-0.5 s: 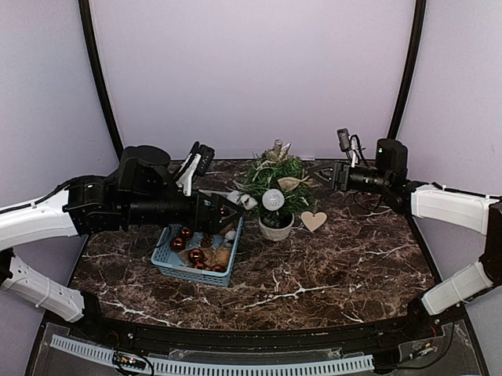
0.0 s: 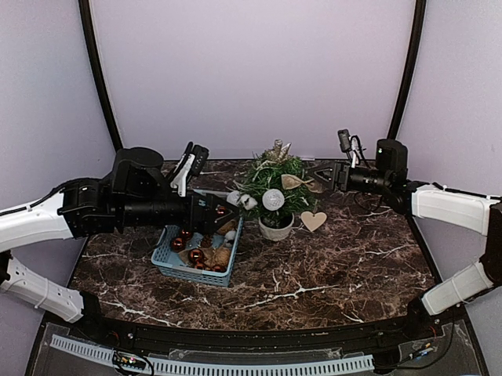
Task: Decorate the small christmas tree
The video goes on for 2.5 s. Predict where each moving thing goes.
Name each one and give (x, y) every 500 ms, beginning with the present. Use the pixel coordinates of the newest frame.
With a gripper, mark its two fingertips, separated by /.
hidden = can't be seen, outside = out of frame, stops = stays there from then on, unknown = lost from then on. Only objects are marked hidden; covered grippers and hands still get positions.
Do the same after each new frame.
robot's left gripper: (214, 204)/(238, 211) (208, 203)/(233, 209) (184, 203)/(209, 205) (127, 202)/(149, 198) (99, 214)/(123, 207) (101, 211)/(126, 206)
robot's right gripper: (309, 172)/(318, 172) (314, 171)/(325, 171) (332, 169)/(352, 172) (378, 184)/(399, 195) (397, 194)/(419, 205) (404, 198)/(427, 208)

